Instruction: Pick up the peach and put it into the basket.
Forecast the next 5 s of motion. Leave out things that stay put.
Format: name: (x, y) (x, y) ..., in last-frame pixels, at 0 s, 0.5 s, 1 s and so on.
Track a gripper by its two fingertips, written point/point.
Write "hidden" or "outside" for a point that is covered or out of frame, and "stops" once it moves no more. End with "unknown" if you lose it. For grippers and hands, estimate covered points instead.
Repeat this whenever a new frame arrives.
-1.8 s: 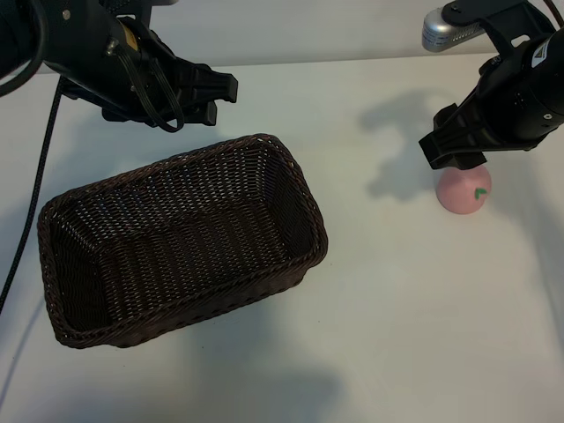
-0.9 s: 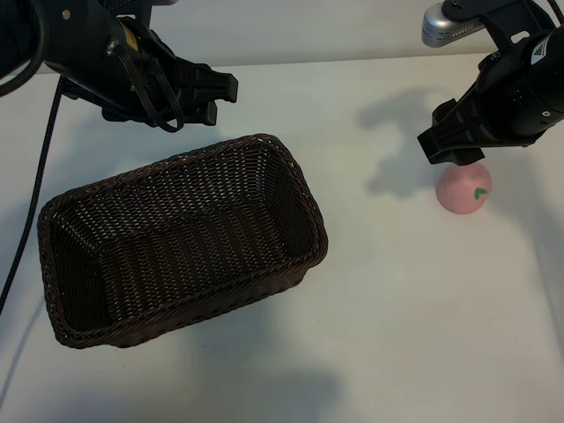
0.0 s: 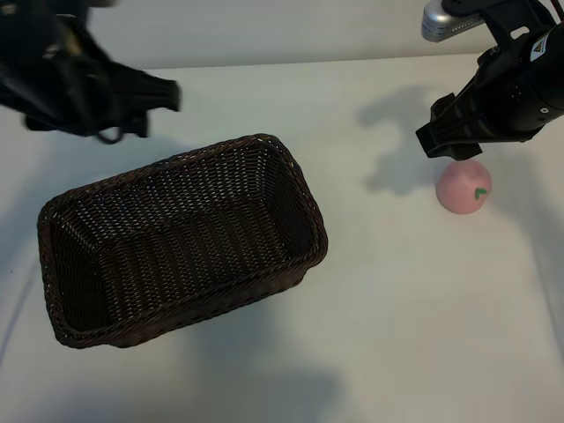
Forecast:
dark brown wicker basket: (182, 240) (182, 240) (182, 240) (182, 240) (182, 240) (182, 240) (184, 238) (199, 227) (213, 199) (227, 150) (259, 118)
robot's left gripper: (96, 125)/(149, 127) (20, 223)/(77, 214) (31, 272)/(84, 256) (14, 307)/(69, 292) (10, 283)/(58, 261) (50, 294)/(94, 274) (66, 283)/(85, 275) (86, 266)/(99, 260) (105, 233)/(115, 227) (106, 194)/(117, 187) (136, 118)/(146, 114)

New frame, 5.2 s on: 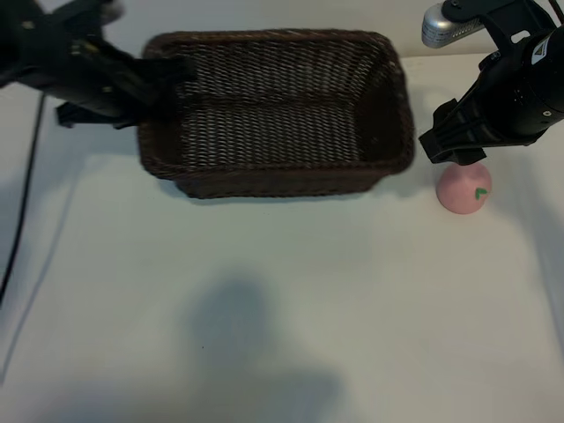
dark brown wicker basket: (276, 114) (296, 132) (306, 143) (309, 149) stops
robot's left gripper: (164, 114)/(175, 110) (202, 138)/(212, 135) (206, 148)/(216, 145) (193, 162)/(228, 151) (141, 120)/(189, 115) (44, 81)/(102, 81) outside outside outside outside outside
robot's right gripper: (435, 152)/(478, 133) (435, 153)/(478, 133) (436, 154)/(478, 134) (436, 154)/(479, 135) (436, 154)/(479, 135) (436, 154)/(479, 135) (436, 154)/(479, 135) (436, 154)/(479, 135) (436, 154)/(479, 135) (436, 154)/(479, 135) (460, 162)/(504, 142)

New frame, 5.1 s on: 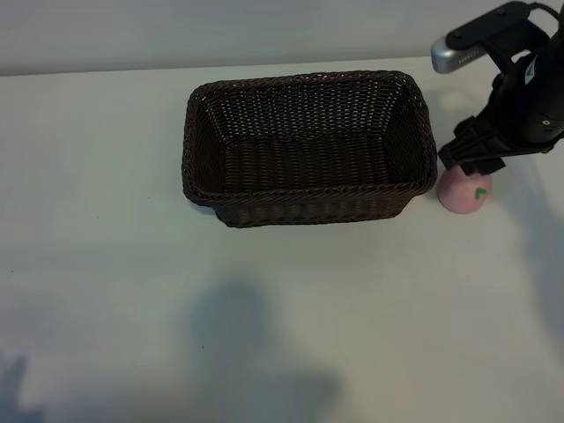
pink peach: (464, 187) (464, 187) (464, 187) (464, 186) (470, 181) (471, 173) (434, 136) (396, 99) (365, 102) (339, 148) (344, 170)
robot's right gripper: (467, 166)/(510, 146) (484, 182)/(517, 154) (459, 201)/(488, 174) (467, 189)/(489, 172) (479, 176)/(481, 174) (483, 166)/(486, 165) (500, 121)/(502, 119) (458, 65)/(461, 63) (359, 97)/(361, 95) (341, 138)/(343, 136) (325, 150)/(350, 130)

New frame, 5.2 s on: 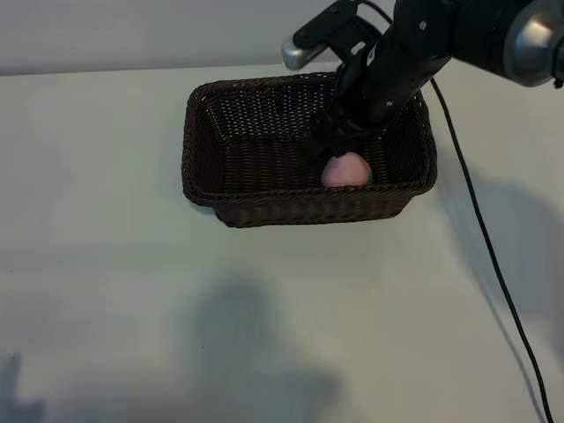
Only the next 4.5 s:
robot's right gripper: (319, 148)/(354, 120) (390, 81)/(428, 58) (549, 67)/outside outside outside outside outside outside outside outside

